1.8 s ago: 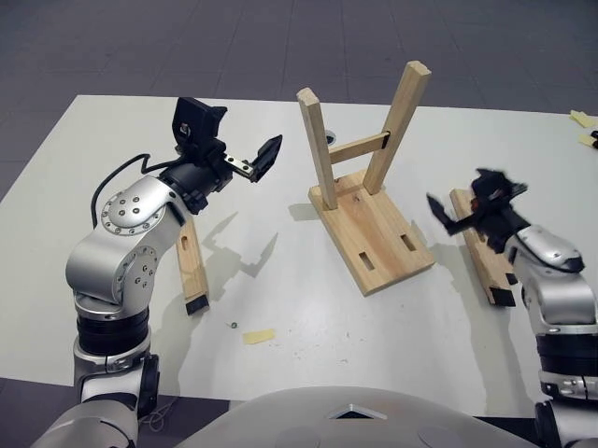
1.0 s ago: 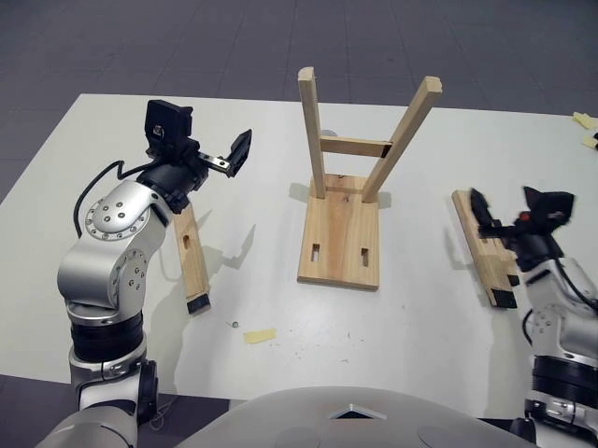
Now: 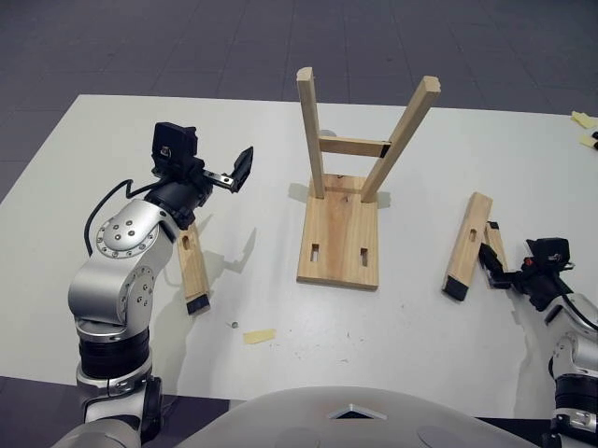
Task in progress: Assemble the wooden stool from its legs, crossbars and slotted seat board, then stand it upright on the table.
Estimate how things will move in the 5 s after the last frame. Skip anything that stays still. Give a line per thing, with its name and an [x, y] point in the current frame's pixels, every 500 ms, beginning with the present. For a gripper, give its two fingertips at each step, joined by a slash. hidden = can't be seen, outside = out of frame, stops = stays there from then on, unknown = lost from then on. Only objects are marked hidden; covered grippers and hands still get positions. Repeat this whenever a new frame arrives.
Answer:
short wooden crossbar with black ends: [497, 254] [498, 255] [498, 254] [546, 69] [485, 52] [395, 87] [339, 97] [306, 90] [203, 120] [172, 194] [208, 183]
slotted wooden leg with black tip: [191, 255] [191, 255] [191, 255] [191, 255] [191, 255] [191, 255] [191, 255] [191, 255] [191, 255] [202, 254] [219, 253]
left gripper: [195, 128]/[252, 147] [204, 133]/[260, 153] [212, 137]/[267, 159] [231, 37]/[293, 45] [272, 15]/[331, 15] [318, 18]/[370, 14] [319, 27]/[357, 24] [289, 40]/[309, 43] [186, 78]/[203, 83] [158, 165]/[172, 171] [192, 155]/[207, 160]
right gripper: [481, 245]/[528, 241] [483, 245]/[519, 243] [485, 243]/[509, 244] [529, 63]/[560, 59] [466, 48]/[497, 35] [374, 84]/[402, 63] [335, 99]/[363, 74] [330, 100]/[363, 72] [344, 118]/[403, 82] [357, 135]/[435, 95] [353, 140]/[430, 100]

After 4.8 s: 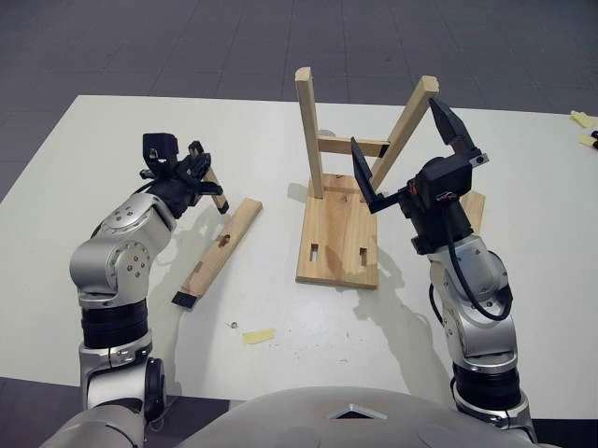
short wooden crossbar with black ends: [209, 178] [206, 190] [203, 203] [200, 215] [206, 217] [210, 221] [208, 228] [206, 220] [188, 219] stops
slotted wooden leg with black tip: [219, 253] [219, 253] [219, 253] [220, 253] [220, 254] [219, 256] [217, 257] [213, 250] [201, 252] stops
left gripper: [193, 150]/[208, 155] [190, 162]/[204, 167] [186, 175]/[200, 179] [182, 187]/[196, 190] [191, 189]/[204, 194] [200, 195]/[213, 200] [196, 206]/[208, 210] [195, 198]/[212, 203] [173, 196]/[217, 209] [137, 100]/[198, 113] [168, 125]/[220, 133]
right gripper: [352, 137]/[430, 98] [354, 143]/[430, 104] [356, 149]/[430, 109] [358, 155]/[430, 115] [359, 151]/[430, 109] [360, 146]/[431, 103] [358, 141]/[430, 96] [357, 135]/[428, 90] [355, 136]/[426, 90] stops

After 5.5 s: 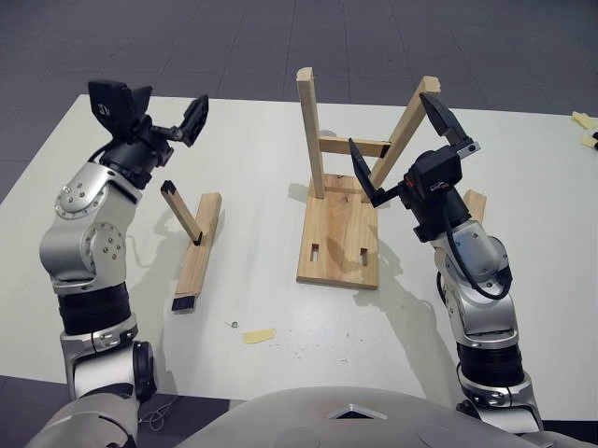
short wooden crossbar with black ends: [183, 214] [176, 222] [178, 224] [178, 226] [178, 228] [180, 228] [179, 229] [179, 229] [179, 229] [179, 229] [193, 224]
slotted wooden leg with black tip: [198, 252] [195, 260] [195, 262] [196, 264] [195, 265] [195, 265] [195, 265] [195, 265] [195, 265] [196, 265] [202, 257]
left gripper: [151, 87]/[206, 95] [157, 132]/[209, 146] [163, 125]/[215, 135] [164, 137]/[214, 143] [165, 140]/[214, 147] [165, 137]/[215, 145] [155, 143]/[209, 157] [149, 172]/[201, 189] [160, 239]/[206, 256] [172, 270]/[209, 280] [180, 266]/[206, 277]
right gripper: [349, 138]/[420, 93] [350, 138]/[421, 94] [352, 139]/[422, 96] [352, 138]/[423, 95] [354, 136]/[426, 94] [352, 148]/[421, 109] [354, 169]/[421, 137] [364, 177]/[433, 151] [369, 177]/[439, 153] [365, 173]/[436, 148] [364, 168]/[435, 142]

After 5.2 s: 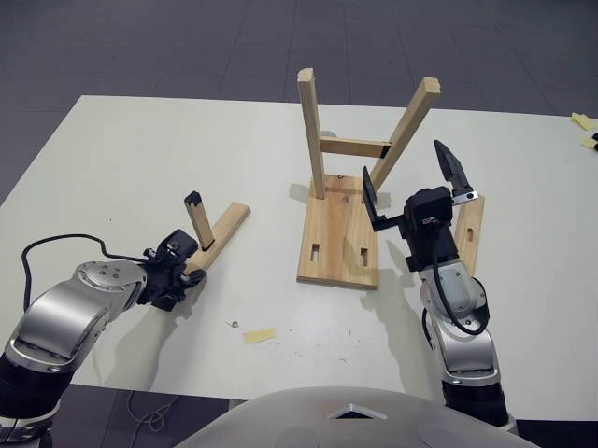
wooden stool seat with two legs attached: [347, 193] [347, 193] [347, 193] [347, 193] [347, 193] [347, 193] [347, 193] [348, 193] [343, 187] [338, 183] [337, 183]
short wooden crossbar with black ends: [200, 221] [158, 128] [155, 4] [277, 30] [300, 77] [325, 100] [373, 104] [414, 171] [408, 179] [402, 167] [399, 166]
slotted wooden leg with black tip: [206, 253] [175, 157] [191, 40] [338, 53] [357, 78] [375, 95] [404, 115] [437, 182] [445, 179] [443, 159] [438, 155]
left gripper: [183, 261]/[205, 273] [158, 175]/[181, 181] [165, 54]/[202, 67] [290, 72]/[315, 111] [298, 105]/[323, 140] [306, 136]/[332, 172] [286, 147]/[324, 194] [239, 144]/[292, 186] [252, 164]/[303, 200] [264, 170]/[312, 206] [271, 173]/[318, 209]
right gripper: [364, 166]/[435, 140] [380, 142]/[443, 123] [433, 63]/[469, 78] [415, 2]/[432, 4] [386, 9]/[405, 21] [377, 18]/[397, 34] [412, 47]/[430, 60] [438, 126]/[454, 133] [436, 126]/[451, 127] [433, 106]/[446, 105] [428, 103]/[440, 101]

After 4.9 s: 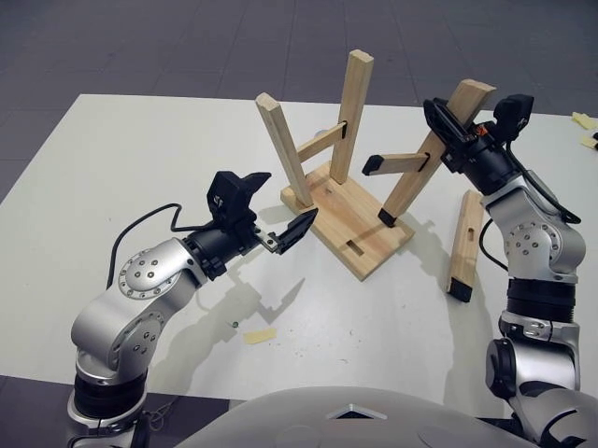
wooden stool seat with two legs attached: [337, 183] [335, 184] [336, 184] [342, 180] [344, 181] [343, 181] [343, 181] [343, 181] [345, 183] [351, 182] [353, 172]
short wooden crossbar with black ends: [396, 164] [408, 175] [414, 182] [395, 195] [420, 182] [422, 180] [424, 178] [426, 180] [408, 197] [394, 199] [392, 184]
slotted wooden leg with black tip: [435, 154] [448, 158] [452, 159] [431, 168] [452, 171] [455, 169] [458, 167] [459, 169] [446, 177] [438, 182] [437, 171]
left gripper: [271, 174]/[318, 209] [272, 173]/[318, 208] [278, 175]/[323, 212] [286, 178]/[332, 217] [290, 180]/[335, 217] [291, 181]/[336, 218] [291, 182]/[337, 219] [289, 183]/[334, 219] stops
right gripper: [425, 101]/[437, 99] [439, 110]/[450, 107] [441, 117]/[451, 112] [415, 130]/[423, 124] [448, 127]/[461, 127] [452, 126]/[464, 125] [455, 124]/[467, 124] [456, 127]/[467, 126] [434, 140]/[445, 136] [425, 146]/[438, 143] [437, 103]/[456, 103]

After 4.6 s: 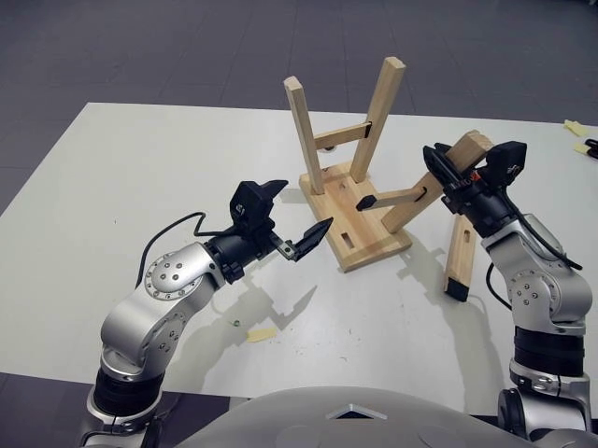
wooden stool seat with two legs attached: [352, 182] [354, 169] [355, 157] stops
short wooden crossbar with black ends: [392, 198] [392, 181] [392, 163] stops
slotted wooden leg with black tip: [436, 183] [437, 168] [437, 152] stops
slotted wooden leg with black tip: [466, 245] [466, 245] [466, 245] [466, 245] [466, 245] [468, 246] [471, 227] [461, 147] [431, 22] [348, 94] [330, 95]
left gripper: [288, 181]/[333, 217] [289, 180]/[333, 217] [291, 179]/[334, 216] [282, 177]/[326, 212] [273, 180]/[319, 210] [275, 186]/[322, 214] [274, 183]/[322, 210] [269, 124]/[314, 143] [266, 0]/[299, 0] [304, 0]/[338, 0] [299, 34]/[324, 28]
right gripper: [424, 147]/[438, 144] [440, 92]/[461, 92] [455, 38]/[483, 41] [540, 64]/[581, 89] [468, 203]/[520, 210] [450, 239]/[493, 242] [455, 233]/[487, 233] [443, 157]/[480, 148] [402, 38]/[455, 7] [341, 133]/[377, 102] [328, 137]/[366, 113]

